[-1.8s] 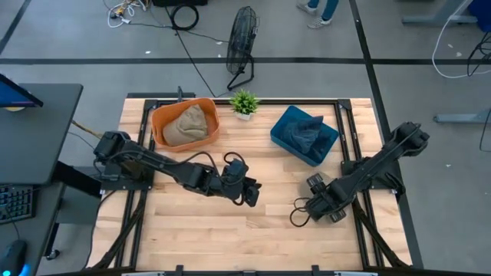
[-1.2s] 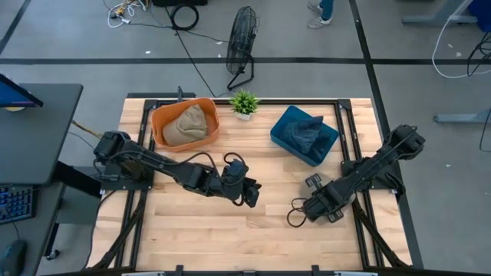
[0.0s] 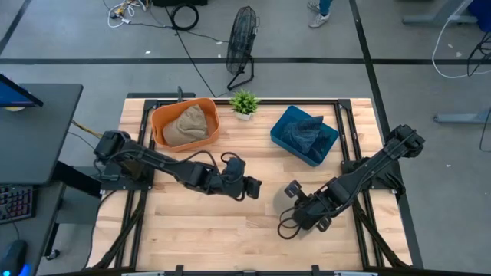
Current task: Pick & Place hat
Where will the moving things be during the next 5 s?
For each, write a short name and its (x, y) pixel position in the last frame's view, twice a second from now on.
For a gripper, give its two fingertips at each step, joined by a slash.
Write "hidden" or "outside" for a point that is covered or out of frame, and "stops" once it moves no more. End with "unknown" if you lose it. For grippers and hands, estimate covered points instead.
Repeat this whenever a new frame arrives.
beige hat: (301, 209) (295, 204) (292, 198) (289, 197) (286, 196) (282, 193) (278, 192) (266, 188) (227, 154) (193, 123) (190, 116)
robot's left gripper: (257, 180)/(262, 182) (257, 171)/(262, 172) (257, 169)/(262, 170) (261, 178)/(266, 179) (264, 179)/(268, 180) (264, 185)/(267, 186) (265, 187)/(265, 187) (257, 183)/(257, 183) (232, 148)/(232, 148) (183, 125)/(184, 125) (195, 121)/(196, 121)
robot's right gripper: (295, 210)/(295, 210) (293, 206)/(293, 206) (290, 201)/(290, 201) (286, 199)/(286, 199) (283, 200)/(283, 200) (280, 196)/(280, 196) (279, 196)/(278, 194) (285, 194)/(283, 186) (293, 190)/(292, 179) (291, 188)/(290, 177) (283, 188)/(282, 177)

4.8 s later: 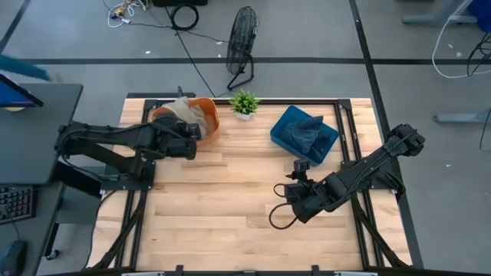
beige hat: (185, 118) (192, 116) (188, 123) (186, 125) (185, 128) (184, 128) (183, 128) (183, 127) (182, 125) stops
robot's left gripper: (185, 123)/(185, 123) (201, 120)/(201, 120) (191, 124)/(192, 124) (181, 128)/(190, 128) (179, 117)/(184, 117) (199, 143)/(199, 143) (180, 142)/(180, 142) (176, 132)/(176, 132) (181, 140)/(181, 140) (171, 134)/(171, 134) (174, 134)/(174, 134)
robot's right gripper: (287, 187)/(287, 176) (282, 190)/(282, 179) (282, 190)/(282, 179) (283, 190)/(281, 179) (279, 191)/(278, 180) (279, 191)/(277, 180) (279, 191)/(277, 180) (279, 191)/(277, 180) (278, 189)/(277, 178) (278, 189)/(277, 178) (258, 168)/(258, 168)

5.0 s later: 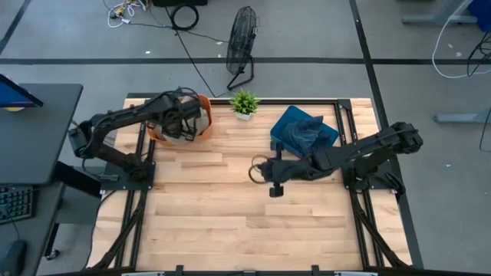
robot's left gripper: (174, 134)/(174, 134) (189, 148)/(189, 148) (179, 143)/(179, 143) (175, 134)/(175, 134) (182, 123)/(182, 123) (183, 123)/(183, 123) (186, 123)/(186, 123) (202, 123)/(202, 123) (196, 131)/(196, 131) (185, 133)/(185, 133) (185, 141)/(185, 141)
robot's right gripper: (258, 168)/(258, 168) (259, 158)/(259, 158) (259, 153)/(259, 153) (260, 150)/(260, 150) (261, 151)/(261, 151) (261, 151)/(261, 151) (261, 150)/(261, 150) (285, 133)/(285, 133) (314, 134)/(314, 134) (325, 137)/(325, 137) (331, 141)/(331, 141)

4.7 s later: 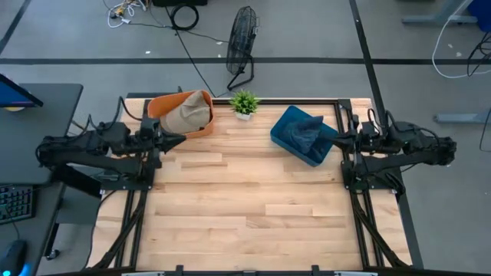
robot's left gripper: (187, 137)/(187, 137) (185, 144)/(185, 144) (179, 145)/(179, 146) (187, 153)/(187, 153) stops
robot's right gripper: (325, 140)/(325, 140) (333, 146)/(333, 146) (329, 149)/(329, 149) (328, 150)/(328, 150) (328, 150)/(328, 150) (318, 160)/(318, 160) (311, 169)/(311, 169) (308, 170)/(308, 170) (307, 164)/(307, 163) stops

